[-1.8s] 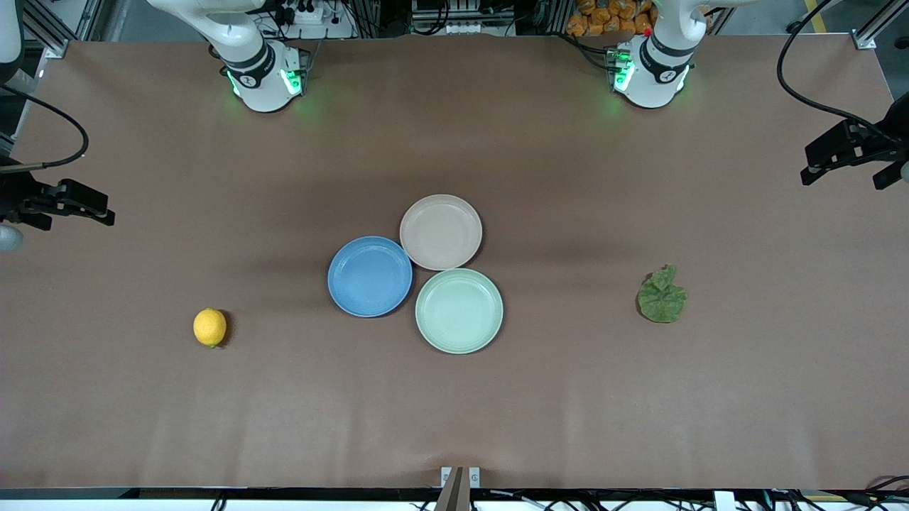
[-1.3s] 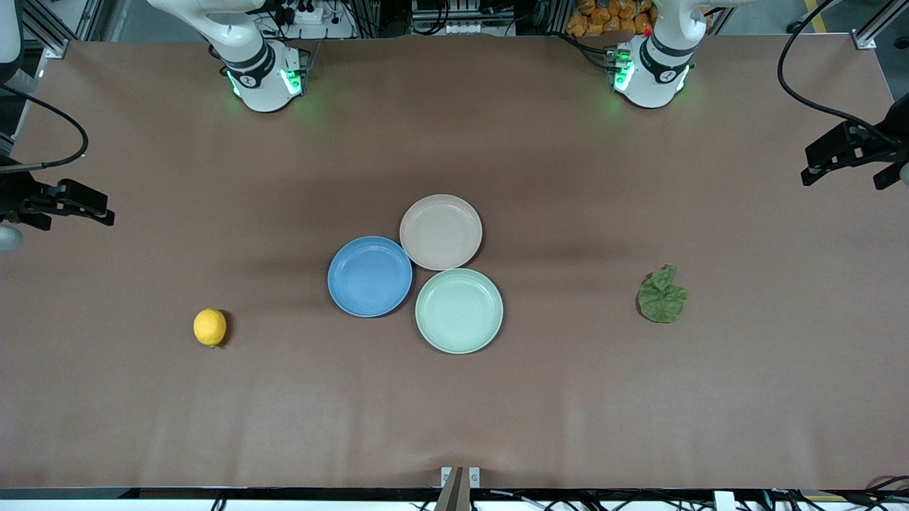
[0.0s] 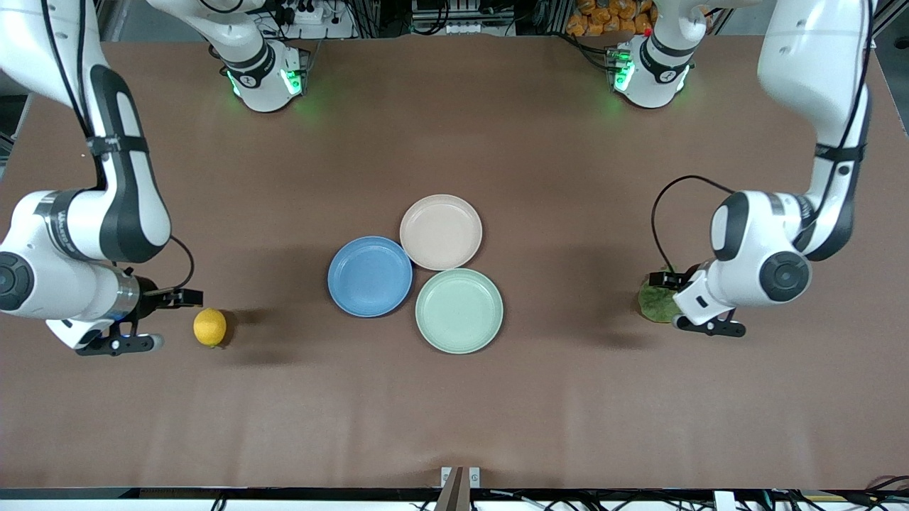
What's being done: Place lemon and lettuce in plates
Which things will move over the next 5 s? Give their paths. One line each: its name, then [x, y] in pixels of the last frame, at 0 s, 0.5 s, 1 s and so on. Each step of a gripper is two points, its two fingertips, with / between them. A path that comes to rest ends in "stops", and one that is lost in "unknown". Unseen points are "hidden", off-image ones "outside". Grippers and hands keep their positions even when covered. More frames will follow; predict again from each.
yellow lemon: [210, 328] [210, 328] [210, 328] [210, 328] [210, 329] [211, 330] [212, 331] [260, 310] [316, 287] [362, 274] [373, 264]
green lettuce leaf: [662, 295] [662, 295] [662, 295] [665, 295] [668, 294] [662, 292] [648, 289] [625, 284] [605, 279] [588, 270] [565, 259]
robot's left gripper: [656, 283]/[696, 288] [638, 285]/[667, 288] [650, 288]/[661, 289] [657, 290]/[658, 290] [667, 288]/[668, 288] [662, 284]/[662, 284] [644, 281]/[645, 281] [623, 277]/[624, 277] [602, 272]/[603, 271] [584, 264]/[585, 264] [562, 255]/[563, 255]
robot's right gripper: [155, 306]/[199, 303] [182, 311]/[220, 308] [195, 311]/[231, 306] [198, 313]/[234, 308] [191, 322]/[228, 317] [190, 326]/[227, 322] [200, 328]/[225, 324] [219, 314]/[246, 311] [305, 281]/[332, 277] [347, 272]/[373, 267] [361, 263]/[386, 258]

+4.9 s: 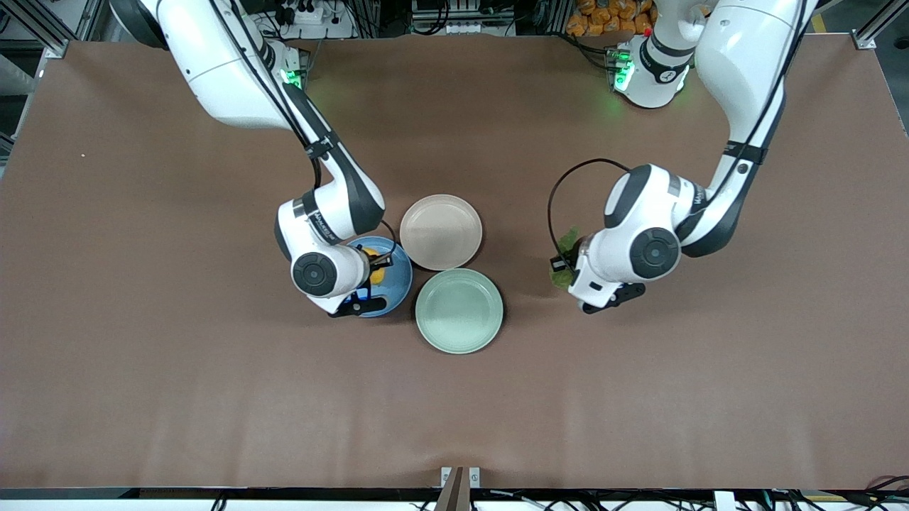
green lettuce leaf: [571, 261] [536, 248] [501, 245] [478, 239] [455, 234] [440, 233] stops
robot's left gripper: [567, 257]/[568, 256] [527, 245]/[527, 244] [493, 244]/[494, 244] [473, 239]/[474, 238] [455, 228]/[456, 227] [431, 222]/[431, 221] [431, 240]/[449, 229] [478, 259]/[518, 244] [564, 264]/[612, 253] [665, 252]/[720, 245] [688, 222]/[746, 214]
robot's right gripper: [357, 265]/[382, 260] [360, 261]/[393, 257] [354, 276]/[392, 272] [292, 279]/[337, 273] [192, 232]/[248, 220] [118, 187]/[183, 178] [117, 192]/[179, 186] [76, 195]/[136, 195] [70, 191]/[128, 194] [73, 195]/[130, 198] [73, 200]/[131, 201]

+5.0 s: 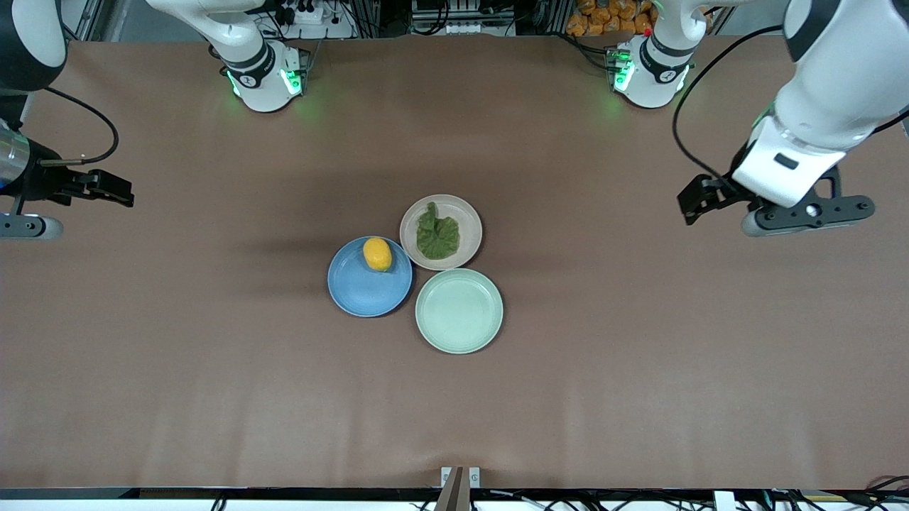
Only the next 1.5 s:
robot's left gripper: [688, 221]/[747, 214] [747, 207]/[806, 201] stops

